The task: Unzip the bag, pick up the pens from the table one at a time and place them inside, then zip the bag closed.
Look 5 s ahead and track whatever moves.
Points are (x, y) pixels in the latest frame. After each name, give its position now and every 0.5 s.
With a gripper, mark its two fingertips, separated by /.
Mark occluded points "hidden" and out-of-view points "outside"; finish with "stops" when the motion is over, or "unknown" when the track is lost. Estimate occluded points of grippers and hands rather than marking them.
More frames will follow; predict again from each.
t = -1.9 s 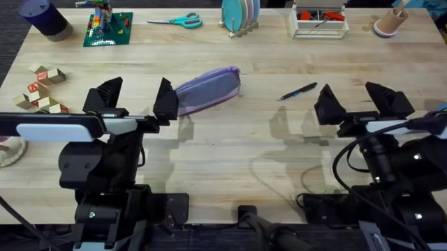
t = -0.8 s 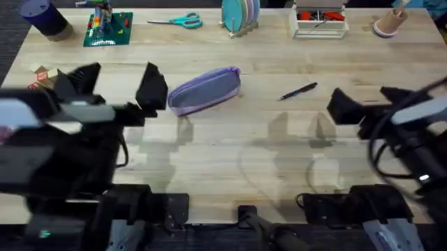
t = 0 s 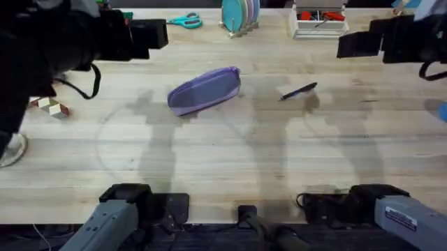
robot's left gripper: (103, 27)/(150, 27) (108, 27)/(154, 29) (141, 51)/(175, 76) (146, 54)/(172, 89) (154, 61)/(179, 95) (160, 75)/(180, 103) (160, 80)/(179, 102) (166, 82)/(182, 102) (175, 92)/(176, 92) stops
robot's right gripper: (344, 49)/(389, 46) (344, 49)/(389, 45) (344, 49)/(389, 45) (344, 49)/(389, 45) (344, 49)/(389, 45) (344, 49)/(389, 45) (344, 48)/(389, 45) (344, 47)/(390, 43) (344, 46)/(390, 43) (325, 31)/(363, 30) (287, 40)/(308, 26)

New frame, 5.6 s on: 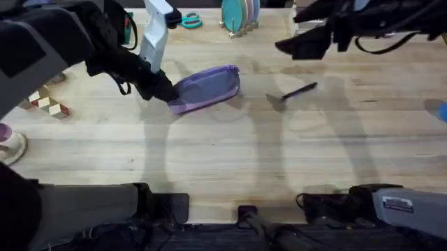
robot's right gripper: (275, 41)/(292, 17) (264, 60)/(272, 21) (265, 61)/(271, 22) (254, 73)/(257, 38) (233, 86)/(232, 54) (231, 79)/(231, 52) (231, 72)/(231, 60) (231, 66)/(231, 66) (230, 55)/(230, 55) (229, 57)/(229, 57) (230, 74)/(232, 40)

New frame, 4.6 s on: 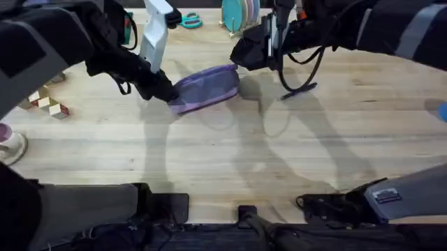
robot's right gripper: (229, 57)/(229, 57) (230, 74)/(232, 40) (235, 73)/(239, 39) (231, 78)/(233, 47) (229, 72)/(230, 56) (228, 65)/(228, 65) (229, 63)/(229, 63) (229, 58)/(229, 58) (215, 67)/(215, 67) (187, 78)/(187, 78) (175, 80)/(175, 80)

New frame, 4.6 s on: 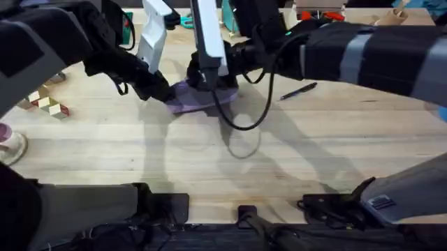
robot's left gripper: (173, 92)/(173, 92) (173, 91)/(173, 91) (173, 91)/(173, 91) (171, 88)/(175, 92) (167, 79)/(184, 100) (168, 83)/(184, 104) (151, 47)/(175, 79) stops
robot's right gripper: (184, 79)/(184, 79) (175, 80)/(175, 80) (179, 96)/(175, 59) (194, 81)/(193, 44) (196, 81)/(197, 44) (195, 41)/(205, 3) (204, 50)/(215, 15) (207, 56)/(217, 20) (210, 37)/(210, 37) (207, 72)/(207, 72) (210, 79)/(210, 79)

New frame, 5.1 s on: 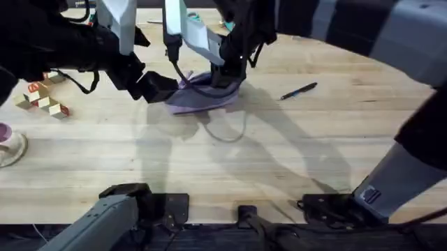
robot's right gripper: (210, 82)/(210, 82) (210, 86)/(210, 86) (212, 102)/(208, 73) (212, 102)/(208, 73) (212, 97)/(210, 66) (227, 67)/(235, 32) (257, 36)/(285, 17) (279, 32)/(315, 31) (301, 46)/(339, 56) (311, 39)/(345, 57) (298, 58)/(326, 75)

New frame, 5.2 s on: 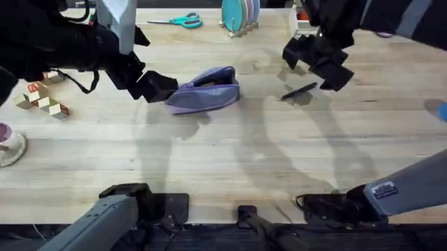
black pen: (298, 91) (298, 91) (298, 91) (298, 90) (288, 76) (267, 44) (253, 56) (239, 68) (236, 69) (222, 69) (210, 70)
robot's right gripper: (295, 66)/(322, 82) (294, 72)/(318, 91) (293, 79)/(312, 94) (303, 86)/(303, 87) (292, 71)/(292, 71) (272, 36)/(272, 36) (250, 47)/(250, 47) (250, 60)/(250, 61) (247, 63)/(247, 63) (232, 65)/(233, 65) (212, 68)/(212, 68)

